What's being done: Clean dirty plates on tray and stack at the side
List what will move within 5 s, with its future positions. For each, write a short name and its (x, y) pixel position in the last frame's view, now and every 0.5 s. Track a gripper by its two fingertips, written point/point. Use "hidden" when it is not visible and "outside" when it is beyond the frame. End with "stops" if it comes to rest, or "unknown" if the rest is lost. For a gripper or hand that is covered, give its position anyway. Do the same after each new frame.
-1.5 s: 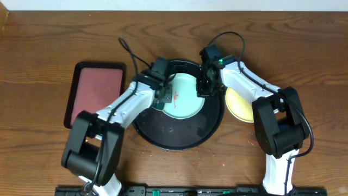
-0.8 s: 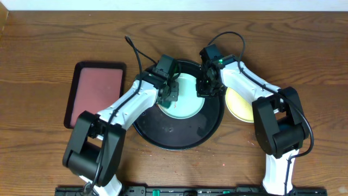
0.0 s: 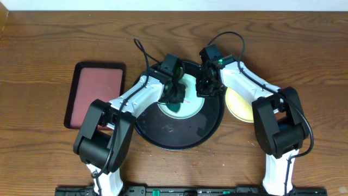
mint green plate: (181, 96) (180, 96) (180, 97) (179, 97) (178, 100) (178, 101) (177, 101) (189, 99) (201, 91) (207, 82) (212, 83)
green and yellow sponge: (175, 99) (173, 100) (171, 101) (173, 93) (167, 99) (165, 99) (141, 88) (135, 86) stops
robot's left gripper: (177, 98)/(179, 98) (171, 91)/(173, 91) (169, 99)/(170, 100) (181, 90)/(182, 90) (165, 96)/(166, 97) (174, 102)/(176, 103) (135, 81)/(137, 81) stops
robot's right gripper: (203, 96)/(203, 96) (203, 96)/(203, 96) (201, 97)/(201, 97) (201, 97)/(201, 97) (200, 97)/(200, 97) (201, 98)/(201, 98) (200, 98)/(200, 98) (211, 87)/(211, 87) (221, 85)/(221, 85) (227, 83)/(227, 83) (241, 78)/(241, 78)

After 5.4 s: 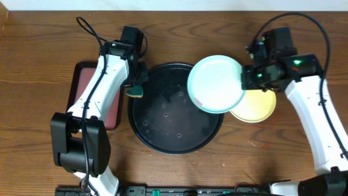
mint green plate: (216, 84) (230, 90) (245, 96) (250, 99) stops
green and yellow sponge: (135, 86) (121, 85) (107, 84) (101, 86) (102, 91) stops
robot's left gripper: (135, 81)/(136, 81) (112, 81)/(114, 80) (98, 81)/(100, 81) (98, 88)/(100, 87) (91, 94)/(107, 89) (84, 88)/(102, 79) stops
robot's right gripper: (245, 81)/(245, 81) (276, 94)/(276, 94) (271, 103)/(281, 107) (265, 94)/(277, 99) (261, 90)/(283, 96) (273, 92)/(304, 97) (276, 96)/(308, 100) (274, 104)/(306, 109) (272, 91)/(307, 89) (255, 110)/(286, 105) (251, 114)/(281, 109)

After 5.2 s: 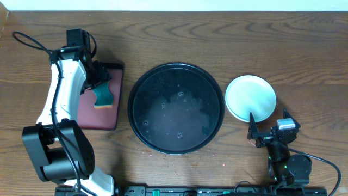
robot's left gripper: (84, 88)/(103, 79) (84, 88)/(103, 79) (79, 83)/(99, 73) (37, 82)/(63, 66) (52, 103)/(75, 91) (74, 114)/(95, 106) stops

